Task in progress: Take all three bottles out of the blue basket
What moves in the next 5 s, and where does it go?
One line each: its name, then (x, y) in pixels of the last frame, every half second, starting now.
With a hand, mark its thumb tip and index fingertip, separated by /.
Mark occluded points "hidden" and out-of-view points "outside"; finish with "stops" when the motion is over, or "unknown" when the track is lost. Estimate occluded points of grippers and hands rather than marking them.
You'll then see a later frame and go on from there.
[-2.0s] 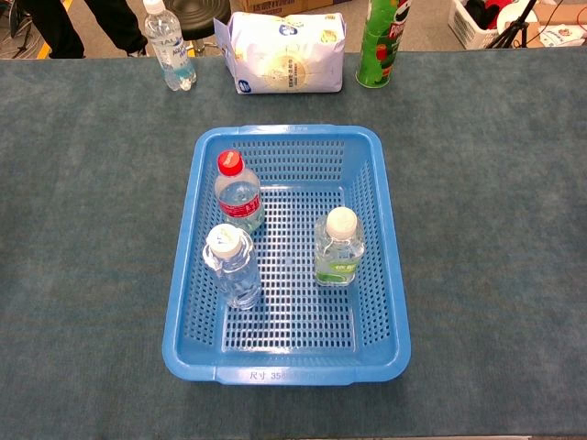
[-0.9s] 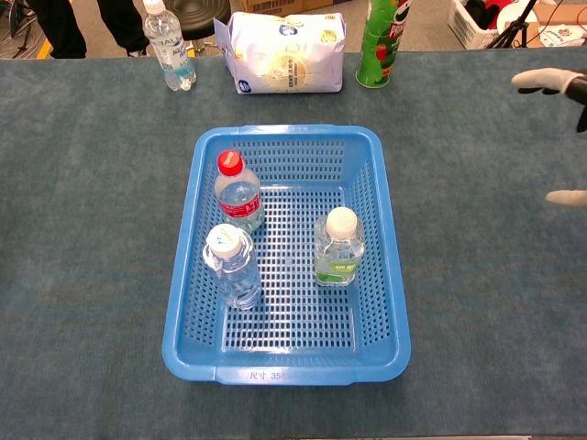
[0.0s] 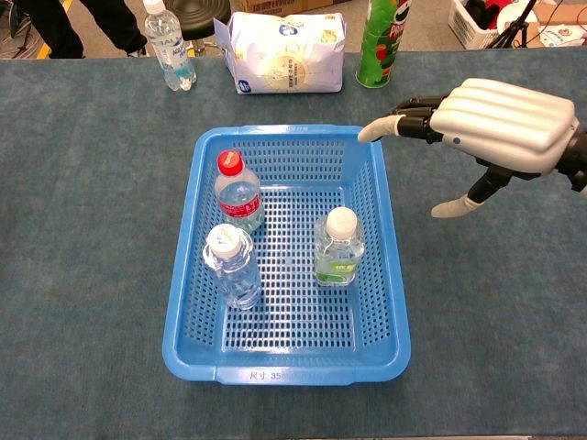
right robot hand: (435, 213)/(360, 137) (407, 230)/(329, 167) (394, 245)/(313, 189) (383, 254)/(301, 201) (377, 259)/(300, 212) (372, 261)/(305, 218) (372, 262)/(317, 228) (372, 261)/(316, 229) (368, 259)/(310, 226) (369, 254)/(317, 223) (371, 246)/(325, 214)

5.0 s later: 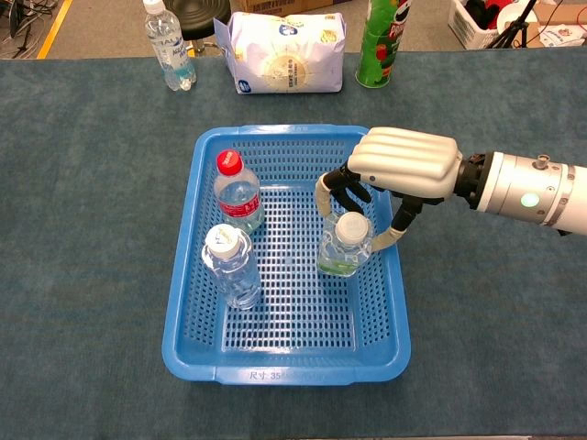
green-label water bottle: (345, 245) (336, 213) (370, 163) (448, 191) (506, 217) (493, 241) (459, 231) (430, 230) stops
left robot hand: outside outside outside outside outside outside outside outside (64, 243)/(99, 144) (111, 264)/(163, 179) (153, 272)/(218, 203)
right robot hand: (371, 246)/(325, 214) (367, 216)/(318, 178) (409, 171)/(359, 121) (489, 203)/(446, 147) (545, 232)/(510, 176) (551, 237)/(511, 171) (552, 221)/(504, 137) (545, 188)/(499, 102) (542, 151)/(496, 64) (550, 141)/(508, 56) (566, 134)/(528, 47)

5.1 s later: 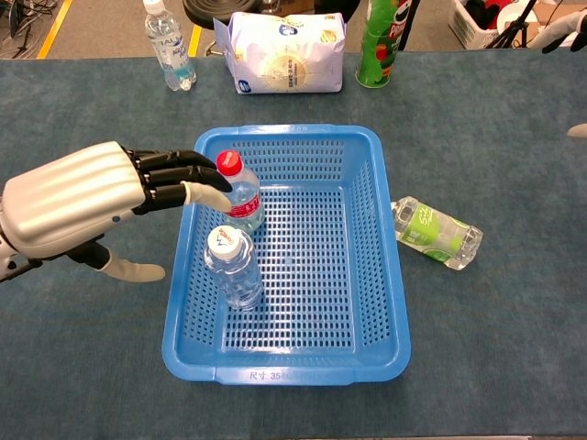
clear bottle with white cap: (234, 268) (234, 268) (234, 268) (234, 268) (233, 268) (231, 268) (227, 268) (219, 272) (201, 250) (175, 218) (148, 190)
left robot hand: (161, 272)/(228, 207) (178, 278)/(253, 225) (193, 287)/(269, 240) (201, 294)/(274, 253) (207, 293)/(269, 259) (212, 289)/(255, 262) (212, 287)/(249, 262) (207, 292)/(241, 262) (188, 270)/(221, 239) (162, 239)/(196, 208) (137, 214)/(169, 179)
right robot hand: (570, 133)/(532, 46) (574, 138)/(538, 52) (583, 141)/(550, 54) (585, 144)/(559, 57) (585, 147)/(563, 60) (585, 149)/(562, 63) (585, 151)/(563, 65) (585, 149)/(566, 62) (585, 148)/(564, 61) (585, 148)/(560, 61) (583, 153)/(556, 66)

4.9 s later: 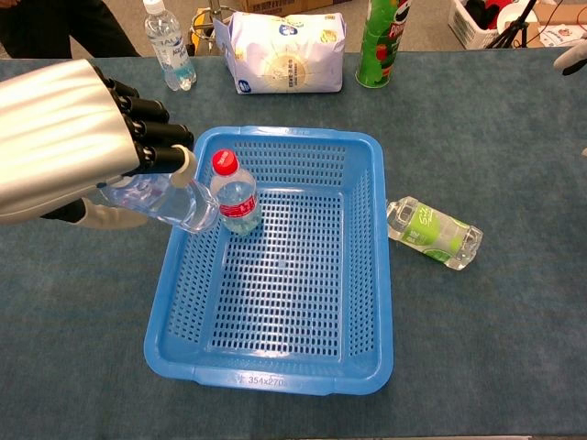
clear bottle with white cap: (157, 193) (112, 177) (55, 188) (72, 209) (63, 215) stops
left robot hand: (145, 218)/(178, 183) (105, 196)/(132, 159) (42, 202)/(77, 161) (35, 199)/(105, 128) (99, 165)/(158, 82) (161, 205)/(225, 121) (202, 194)/(261, 117) (231, 198)/(285, 133) (244, 200)/(290, 145) (240, 202)/(280, 159) (229, 189)/(260, 159)
right robot hand: (583, 152)/(557, 65) (581, 157)/(554, 71) (579, 162)/(551, 78) (577, 165)/(548, 82) (581, 159)/(553, 74) (585, 153)/(562, 67) (585, 152)/(578, 66) outside outside outside outside

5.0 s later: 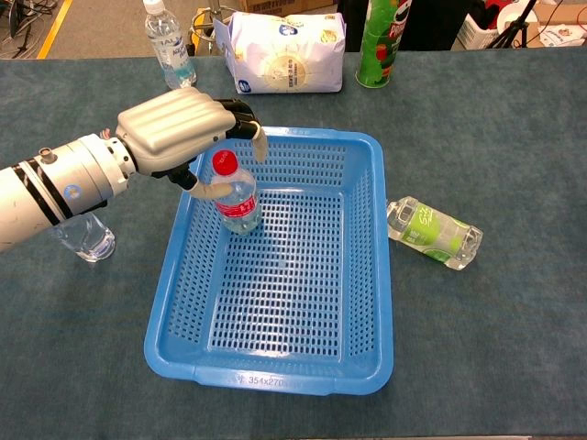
red-capped cola bottle: (235, 194) (235, 195) (233, 195) (232, 197) (232, 198) (235, 197) (233, 198) (236, 195) (235, 171) (197, 131) (129, 122)
left robot hand: (229, 189)/(260, 159) (211, 186)/(240, 157) (202, 186)/(230, 157) (203, 185)/(228, 159) (204, 188)/(228, 161) (209, 187)/(238, 160) (212, 185)/(234, 161) (213, 182)/(235, 158) (209, 157)/(230, 131) (167, 114)/(187, 86) (97, 103)/(115, 76)

